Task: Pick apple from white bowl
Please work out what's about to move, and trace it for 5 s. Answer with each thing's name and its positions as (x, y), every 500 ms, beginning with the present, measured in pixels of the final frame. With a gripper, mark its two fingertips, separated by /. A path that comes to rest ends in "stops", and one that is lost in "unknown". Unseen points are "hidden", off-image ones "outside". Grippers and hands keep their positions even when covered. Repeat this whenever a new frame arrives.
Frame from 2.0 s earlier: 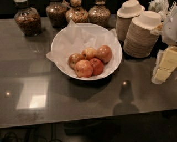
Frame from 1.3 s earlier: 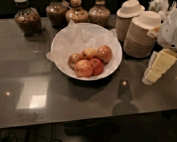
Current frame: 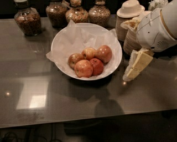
robot gripper with yellow fingers: (125, 79)/(121, 25) (123, 79)/(120, 25) (115, 75)/(113, 24) (104, 72)/(102, 24) (99, 71)/(96, 27) (96, 71)/(93, 31) (94, 71)/(91, 35) (93, 72)/(89, 40) (92, 73)/(88, 44) (90, 71)/(87, 48) (87, 72)/(84, 52)

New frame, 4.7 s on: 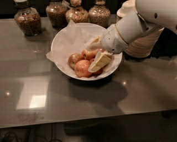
robot gripper with yellow fingers: (90, 71)/(87, 49) (86, 72)/(82, 53) (83, 75)/(78, 56) (84, 77)/(79, 57) (85, 77)/(80, 56) (86, 76)/(82, 56) (87, 76)/(83, 55) (88, 76)/(84, 52) (86, 75)/(83, 49) (84, 73)/(81, 48) (83, 72)/(80, 51)

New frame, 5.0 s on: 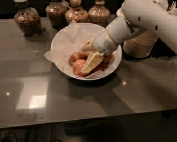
robot gripper with yellow fingers: (83, 72)/(80, 51) (82, 68)/(80, 56) (82, 62)/(81, 59) (83, 61)/(81, 59) (86, 68)/(82, 49) (89, 74)/(83, 40) (87, 73)/(82, 42) (85, 70)/(81, 47) (84, 69)/(81, 48) (83, 70)/(79, 51) (80, 73)/(76, 55)

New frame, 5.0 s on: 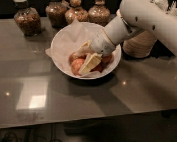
robot gripper with yellow fingers: (80, 73)/(76, 55) (80, 73)/(76, 55) (81, 75)/(76, 56) (86, 76)/(82, 57) (87, 75)/(83, 55) (86, 74)/(81, 55) (85, 74)/(81, 55) (85, 74)/(81, 55) (84, 75)/(80, 56) (82, 74)/(79, 58) (80, 70)/(78, 62)

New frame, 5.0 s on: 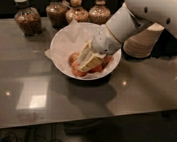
robot gripper with yellow fingers: (80, 70)/(78, 62) (82, 74)/(78, 57) (85, 78)/(78, 53) (86, 80)/(78, 50) (84, 76)/(78, 53) (83, 69)/(77, 45) (82, 67)/(76, 43) (85, 71)/(80, 48) (88, 72)/(83, 50) (86, 73)/(81, 52) (85, 72)/(81, 54)

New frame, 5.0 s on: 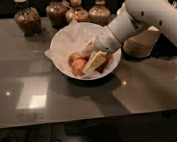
robot gripper with yellow fingers: (85, 72)/(81, 54) (84, 72)/(80, 55) (83, 72)/(79, 55) (82, 72)/(78, 56) (81, 72)/(77, 56) (81, 73)/(77, 56) (82, 75)/(77, 56) (100, 68)/(96, 44) (107, 68)/(103, 35) (111, 70)/(105, 31) (112, 70)/(107, 31)

